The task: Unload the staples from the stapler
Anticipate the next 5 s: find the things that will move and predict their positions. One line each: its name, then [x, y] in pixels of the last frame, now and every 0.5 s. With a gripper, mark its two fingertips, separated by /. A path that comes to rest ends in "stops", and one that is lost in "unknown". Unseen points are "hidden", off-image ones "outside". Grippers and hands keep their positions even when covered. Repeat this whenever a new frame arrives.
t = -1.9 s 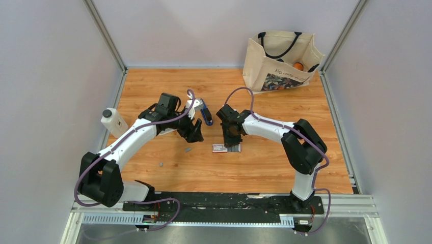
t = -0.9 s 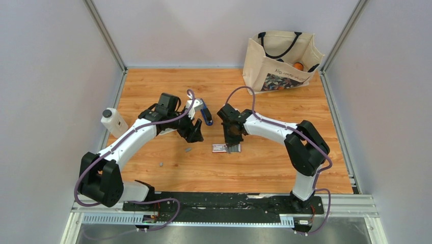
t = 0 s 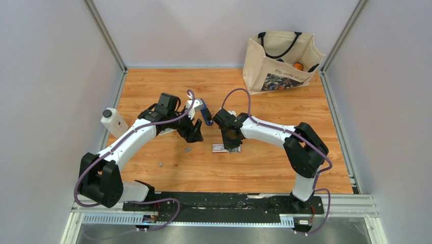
small silver staple strip: [229, 150] [229, 151] [229, 151] hidden hidden hidden hidden hidden [256, 147] stops
robot's right gripper: [228, 148]/[231, 147] [226, 150]/[229, 149] [228, 150]/[232, 149] [228, 152]/[231, 151] [229, 151]/[229, 151] [231, 151]/[232, 151] [236, 147]/[237, 147] [257, 142]/[258, 141] [254, 146]/[260, 143] [254, 143]/[261, 141] [252, 145]/[259, 144]

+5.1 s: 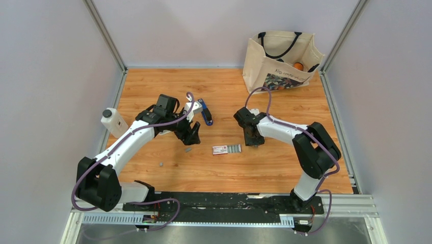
small silver staple strip: [256, 147] [256, 147] [255, 146] [246, 148] [236, 150] stops
robot's right gripper: [252, 144]/[258, 144] [253, 144]/[259, 143] [253, 143]/[256, 143] [251, 144]/[253, 144] [233, 147]/[235, 147] [232, 149]/[233, 148] stops

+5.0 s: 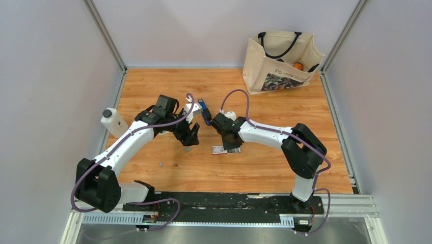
robot's left gripper: [191, 133]/[199, 143] [191, 133]/[199, 143] [191, 133]/[199, 143] [192, 133]/[199, 143] [199, 141]/[203, 151] [202, 143]/[205, 153] [204, 142]/[206, 151] [207, 144]/[208, 153] stops
robot's right gripper: [229, 147]/[232, 147] [229, 148]/[232, 147] [229, 148]/[232, 147] [230, 142]/[234, 142] [238, 147]/[242, 147] [238, 146]/[241, 146] [239, 145]/[241, 146] [236, 146]/[238, 146] stops

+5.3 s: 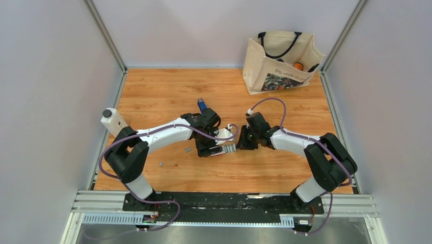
white and red staple box with open tray: [223, 150] [223, 150] [223, 150] [224, 150] [226, 154] [227, 161] stops
small silver staple strip: [229, 149] [230, 148] [230, 148] [231, 149] [232, 152] [233, 160] [234, 162] hidden hidden hidden hidden
robot's left gripper: [206, 144]/[207, 156] [212, 146]/[214, 160] [213, 144]/[216, 157] [212, 146]/[216, 159] [215, 152]/[217, 159] [217, 159]/[216, 167] [215, 150]/[216, 164] [210, 146]/[213, 158] stops
robot's right gripper: [237, 147]/[239, 147] [238, 145]/[243, 145] [237, 142]/[244, 142] [239, 141]/[246, 141] [238, 140]/[248, 139] [241, 147]/[252, 146] [236, 155]/[243, 154] [232, 164]/[233, 164] [228, 168]/[229, 168] [224, 164]/[226, 164] [226, 159]/[233, 157]

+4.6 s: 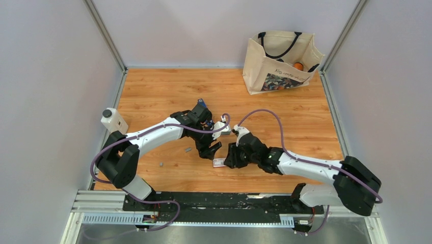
robot's left gripper: [210, 147]/[213, 159] [210, 147]/[213, 159] [210, 147]/[213, 159] [210, 148]/[213, 159] [210, 146]/[213, 158] [209, 146]/[212, 158] [212, 152]/[215, 165] [210, 156]/[214, 169] [214, 158]/[217, 172] [215, 157]/[217, 168] [214, 159]/[215, 168]
robot's right gripper: [224, 163]/[229, 162] [228, 161]/[235, 159] [231, 161]/[233, 161] [230, 161]/[232, 160] [230, 163]/[231, 162] [229, 161]/[231, 160] [235, 153]/[244, 151] [236, 158]/[244, 156] [237, 160]/[241, 159] [239, 160]/[240, 160] [241, 161]/[241, 161]

